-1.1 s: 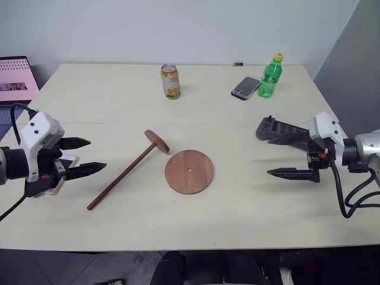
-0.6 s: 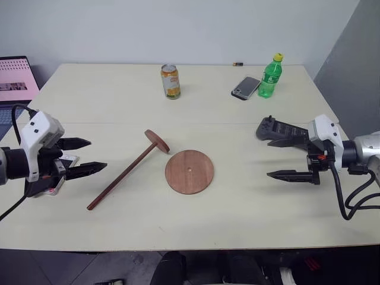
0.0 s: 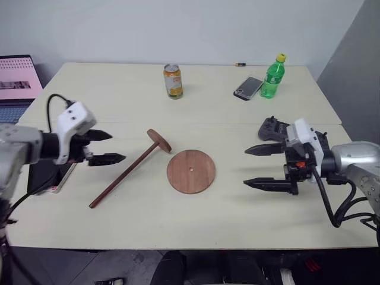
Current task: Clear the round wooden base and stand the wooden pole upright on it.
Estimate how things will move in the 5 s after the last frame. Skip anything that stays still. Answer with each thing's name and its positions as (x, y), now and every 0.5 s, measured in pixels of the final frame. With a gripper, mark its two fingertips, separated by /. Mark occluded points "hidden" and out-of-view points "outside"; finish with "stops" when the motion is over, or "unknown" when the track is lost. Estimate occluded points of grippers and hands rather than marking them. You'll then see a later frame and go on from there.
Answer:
wooden pole with round top: (133, 165) (133, 165) (133, 165) (132, 166) (146, 113) (183, 95) (198, 109) (198, 112) (198, 114) (197, 115) (194, 117)
left gripper: (113, 137)/(126, 157) (138, 144)/(150, 161) (144, 150)/(153, 162) (145, 156)/(151, 163) (153, 109)/(159, 114) (190, 91)/(194, 95) (207, 103)/(211, 106) (206, 107)/(211, 111) (206, 110)/(211, 114) (205, 112)/(209, 115) (201, 115)/(205, 119)
right gripper: (244, 152)/(243, 182) (231, 157)/(226, 187) (231, 163)/(226, 192) (230, 165)/(226, 194) (239, 160)/(233, 190) (245, 161)/(236, 192) (248, 162)/(236, 189) (247, 165)/(236, 193) (247, 168)/(236, 196) (247, 170)/(237, 199) (247, 170)/(237, 199)

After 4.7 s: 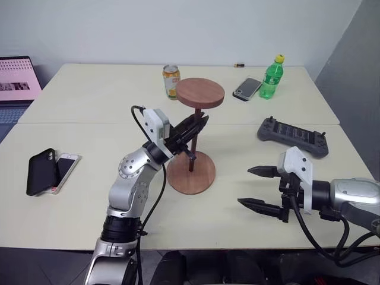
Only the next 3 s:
wooden pole with round top: (197, 115) (192, 119) (189, 122) (187, 125) (187, 127) (188, 126) (184, 120)
left gripper: (204, 113)/(208, 116) (198, 117)/(203, 121) (195, 122)/(200, 125) (194, 125)/(199, 128) (194, 127)/(199, 129) (194, 126)/(199, 129) (188, 141)/(196, 147)

